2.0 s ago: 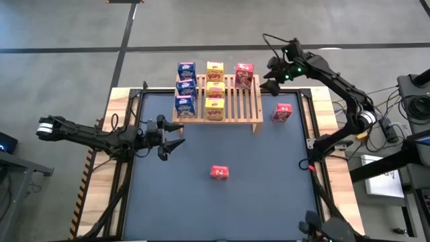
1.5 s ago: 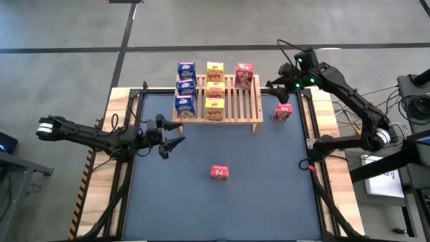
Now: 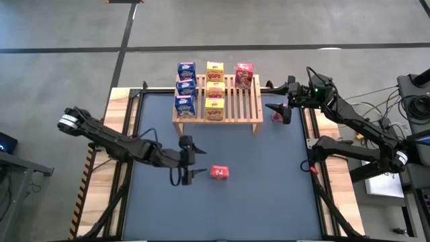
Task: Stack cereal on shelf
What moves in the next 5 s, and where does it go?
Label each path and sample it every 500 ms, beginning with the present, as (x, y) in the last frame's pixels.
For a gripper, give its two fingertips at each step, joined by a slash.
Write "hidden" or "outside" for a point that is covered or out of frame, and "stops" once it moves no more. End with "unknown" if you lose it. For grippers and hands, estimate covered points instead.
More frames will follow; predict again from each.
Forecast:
red cereal box: (219, 172) (219, 172) (219, 172) (219, 173) (219, 174) (218, 173) (214, 163) (212, 157) (213, 154) (214, 153) (217, 150)
robot's left gripper: (206, 152)/(206, 167) (213, 162)/(212, 179) (209, 159)/(209, 176) (213, 162)/(212, 178) (221, 171)/(219, 185) (220, 172)/(219, 178) (216, 163)/(215, 171) (214, 153)/(214, 162) (214, 150)/(215, 158) (215, 149)/(216, 157) (215, 146)/(217, 155)
robot's right gripper: (265, 104)/(267, 92) (265, 104)/(267, 92) (264, 106)/(266, 94) (263, 106)/(265, 94) (261, 110)/(262, 98) (259, 116)/(259, 103) (257, 131)/(255, 117) (251, 144)/(250, 130) (241, 153)/(239, 139) (229, 155)/(227, 142) (223, 159)/(220, 146)

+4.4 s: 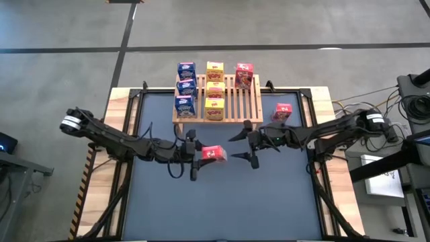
red cereal box: (214, 154) (217, 150) (217, 148) (218, 148) (218, 149) (221, 148) (239, 123) (252, 101) (249, 94) (244, 92) (245, 92)
robot's left gripper: (215, 150)/(216, 159) (215, 147)/(217, 156) (215, 145)/(217, 153) (215, 145)/(217, 153) (216, 146)/(217, 154) (212, 142)/(214, 155) (196, 142)/(199, 156) (191, 148)/(191, 163) stops
robot's right gripper: (231, 154)/(229, 141) (224, 158)/(222, 145) (222, 160)/(219, 148) (220, 157)/(218, 144) (220, 156)/(218, 148) (222, 155)/(221, 147) (237, 138)/(237, 130) (254, 107)/(256, 99) (252, 100)/(252, 93) (248, 99)/(248, 93) (248, 99)/(248, 92)

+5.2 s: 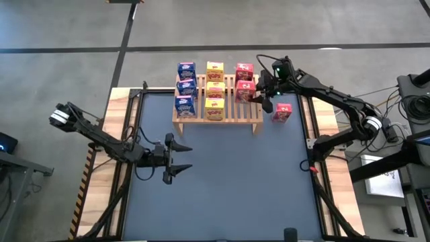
robot's right gripper: (249, 99)/(249, 92) (250, 98)/(251, 88) (257, 98)/(258, 88) (269, 93)/(273, 82) (275, 101)/(278, 91) (281, 103)/(285, 92) (286, 105)/(291, 95) stops

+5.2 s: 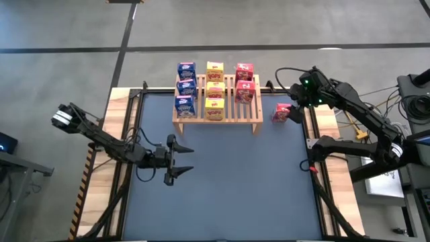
robot's right gripper: (286, 107)/(291, 97) (286, 110)/(292, 96) (285, 115)/(289, 101) (281, 109)/(282, 96) (279, 110)/(280, 98) (280, 110)/(282, 97) (279, 112)/(280, 100) (278, 114)/(280, 102) (278, 109)/(279, 101) (279, 106)/(281, 99) (277, 109)/(280, 98)

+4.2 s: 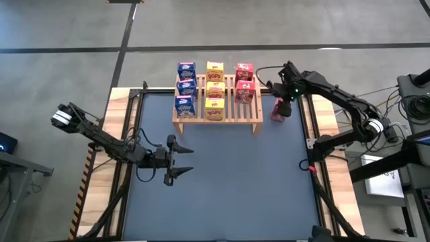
red cereal box: (279, 110) (279, 111) (279, 111) (279, 112) (279, 107) (283, 103) (279, 97) (265, 104) (251, 107) (247, 108) (247, 108)
robot's right gripper: (277, 104)/(279, 97) (279, 109)/(281, 101) (277, 111)/(280, 100) (278, 112)/(282, 102) (279, 107)/(281, 102) (284, 101)/(285, 97) (284, 94)/(285, 89) (270, 105)/(269, 99) (254, 109)/(253, 103) (248, 110)/(247, 103) (248, 111)/(247, 101)

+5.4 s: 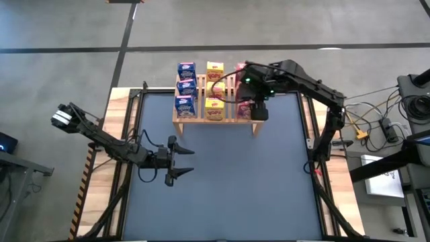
robot's left gripper: (195, 153)/(194, 168) (194, 153)/(193, 168) (176, 135)/(177, 150) (166, 135)/(167, 147) (167, 140)/(167, 148) (167, 142)/(167, 147) (170, 147)/(170, 148) stops
robot's right gripper: (249, 107)/(249, 97) (255, 102)/(254, 91) (269, 115)/(268, 103) (271, 134)/(270, 123) (266, 139)/(266, 130) (271, 139)/(272, 132) (271, 139)/(271, 139) stops

